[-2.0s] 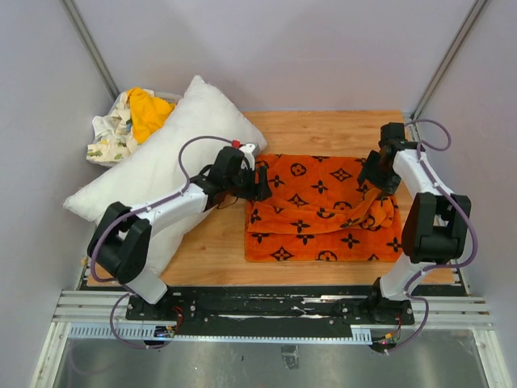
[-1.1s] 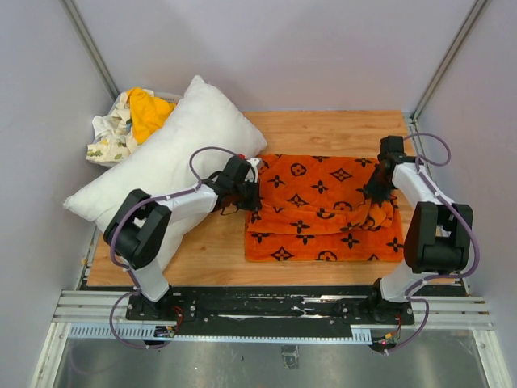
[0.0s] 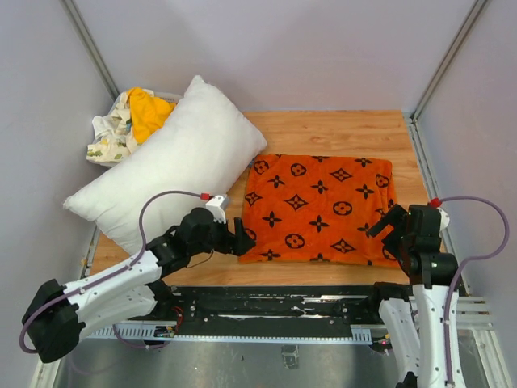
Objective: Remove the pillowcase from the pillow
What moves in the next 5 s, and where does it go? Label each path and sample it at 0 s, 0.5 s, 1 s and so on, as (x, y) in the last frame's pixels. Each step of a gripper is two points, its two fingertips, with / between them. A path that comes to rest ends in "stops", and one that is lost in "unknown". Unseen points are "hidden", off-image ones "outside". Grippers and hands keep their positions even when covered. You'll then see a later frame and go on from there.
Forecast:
orange patterned pillowcase: (322, 211) (322, 212) (322, 212) (322, 212) (322, 212) (322, 212) (322, 212) (322, 211) (326, 207) (332, 204) (335, 203)
robot's left gripper: (235, 237)/(255, 241) (270, 207)/(287, 213) (270, 205)/(286, 210) (268, 209)/(284, 215) (267, 211)/(283, 217) (265, 214)/(282, 219) (265, 215)/(281, 220) (264, 218)/(280, 223) (263, 218)/(280, 224) (263, 218)/(279, 224) (268, 215)/(284, 221)
robot's right gripper: (374, 228)/(398, 250) (359, 203)/(376, 218) (392, 183)/(398, 191) (383, 187)/(390, 194) (381, 189)/(382, 190) (392, 168)/(395, 172) (386, 175)/(394, 183) (384, 182)/(384, 182) (391, 164)/(392, 164) (398, 160)/(398, 161) (394, 171)/(394, 171)

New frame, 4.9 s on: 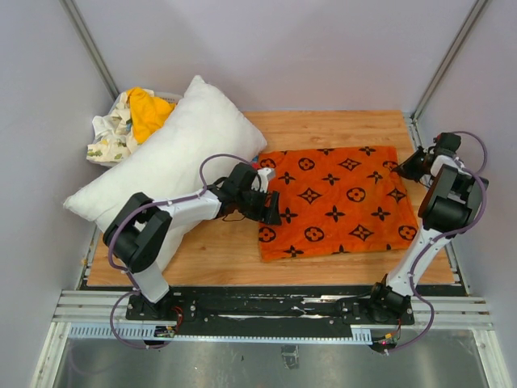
orange patterned pillowcase: (335, 203) (335, 203) (339, 199) (334, 202) (333, 202) (332, 202) (330, 202) (329, 209) (332, 221) (336, 209) (338, 206)
robot's left gripper: (265, 218)/(282, 223) (284, 208)/(298, 214) (280, 215)/(295, 219) (277, 215)/(293, 220) (286, 159)/(307, 166) (297, 181)/(314, 184) (281, 171)/(300, 172) (268, 187)/(286, 188) (279, 237)/(298, 238) (291, 177)/(312, 182) (284, 136)/(301, 138)
robot's right gripper: (394, 170)/(394, 171) (394, 171)/(394, 172) (406, 144)/(407, 144) (392, 153)/(406, 170) (367, 147)/(385, 163) (354, 207)/(371, 226) (370, 220)/(384, 243) (381, 212)/(394, 236) (382, 186)/(394, 210) (370, 138)/(385, 156) (398, 150)/(411, 163)

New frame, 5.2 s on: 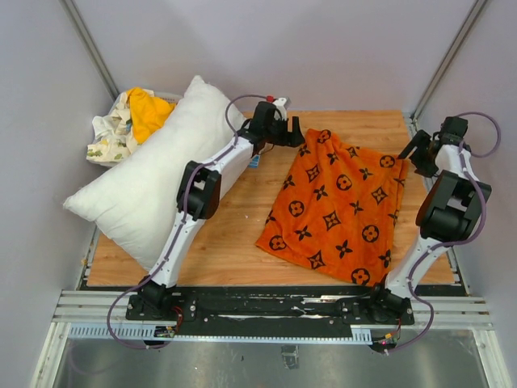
robot's left gripper: (288, 139)/(305, 141) (291, 145)/(307, 147) (291, 144)/(308, 146) (291, 144)/(307, 146) (290, 144)/(307, 146) (290, 144)/(306, 146) (291, 133)/(309, 135) (294, 135)/(310, 137) (290, 137)/(308, 138) (292, 139)/(301, 138) (299, 138)/(300, 138)
robot's right gripper: (399, 159)/(415, 171) (397, 168)/(407, 174) (397, 166)/(407, 170) (396, 165)/(402, 167) (398, 164)/(400, 164) (404, 160)/(406, 161) (401, 163)/(411, 168) (400, 164)/(402, 165) (378, 152)/(378, 152) (370, 152)/(371, 153) (370, 154)/(371, 154)

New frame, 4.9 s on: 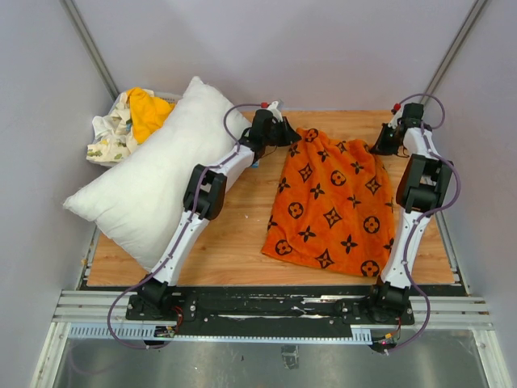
orange patterned pillowcase: (333, 205) (330, 200) (319, 173) (323, 157) (320, 175) (317, 182) (314, 190) stops
robot's left gripper: (300, 138)/(300, 138) (286, 142)/(286, 142) (268, 98)/(268, 98) (272, 92)/(273, 92) (264, 128)/(264, 128) (256, 151)/(256, 152) (251, 178)/(251, 179) (255, 180)/(255, 180) (240, 157)/(262, 164) (266, 173)/(285, 181) (254, 196)/(273, 204)
robot's right gripper: (370, 153)/(371, 153) (372, 150)/(373, 150) (386, 121)/(387, 121) (393, 103)/(393, 103) (386, 136)/(387, 136) (380, 174)/(381, 174) (373, 200)/(374, 201) (384, 204)/(386, 205) (391, 183)/(410, 203) (341, 181)/(365, 189) (327, 197)/(348, 200)

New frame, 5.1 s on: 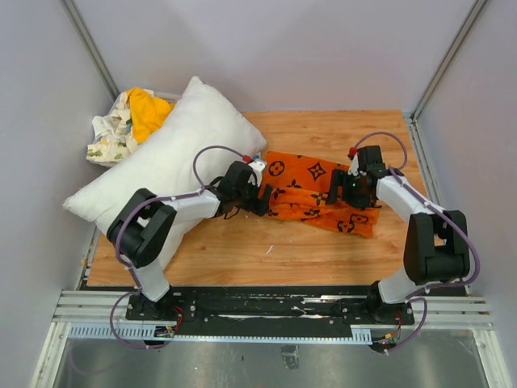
robot's left gripper: (249, 199)/(269, 208) (234, 191)/(258, 198) (284, 189)/(290, 191) (235, 202)/(255, 203) (240, 218)/(259, 216) (255, 217)/(265, 215) (264, 194)/(264, 194) (255, 186)/(255, 186) (258, 171)/(259, 171) (241, 195)/(246, 196) (263, 142)/(286, 149)
robot's right gripper: (327, 203)/(347, 206) (326, 221)/(348, 224) (323, 202)/(326, 203) (320, 221)/(323, 221) (315, 214)/(332, 218) (317, 211)/(336, 214) (318, 211)/(337, 214) (322, 214)/(342, 217) (321, 218)/(341, 221) (320, 219)/(341, 223) (329, 192)/(353, 197)

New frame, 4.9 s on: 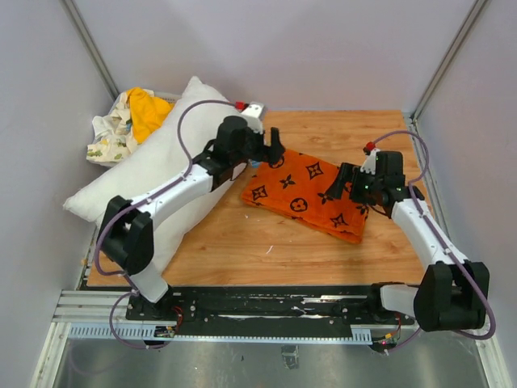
orange patterned pillowcase: (310, 192) (310, 192) (310, 193) (308, 194) (335, 190) (342, 190) (326, 192) (316, 192) (312, 192) (309, 192) (306, 192)
robot's left gripper: (261, 143)/(284, 150) (301, 166)/(321, 177) (277, 183)/(296, 188) (278, 182)/(297, 187) (302, 195)/(320, 197) (305, 186)/(323, 188) (259, 184)/(277, 183) (259, 195)/(271, 194) (263, 197)/(271, 196) (271, 198)/(274, 198) (277, 201)/(280, 200)
robot's right gripper: (328, 192)/(352, 197) (357, 205)/(373, 222) (355, 197)/(363, 209) (353, 209)/(354, 209) (384, 177)/(384, 178) (376, 165)/(377, 165) (329, 170)/(330, 170) (311, 181)/(315, 178) (297, 189)/(304, 186) (289, 188)/(295, 186) (286, 180)/(289, 179)

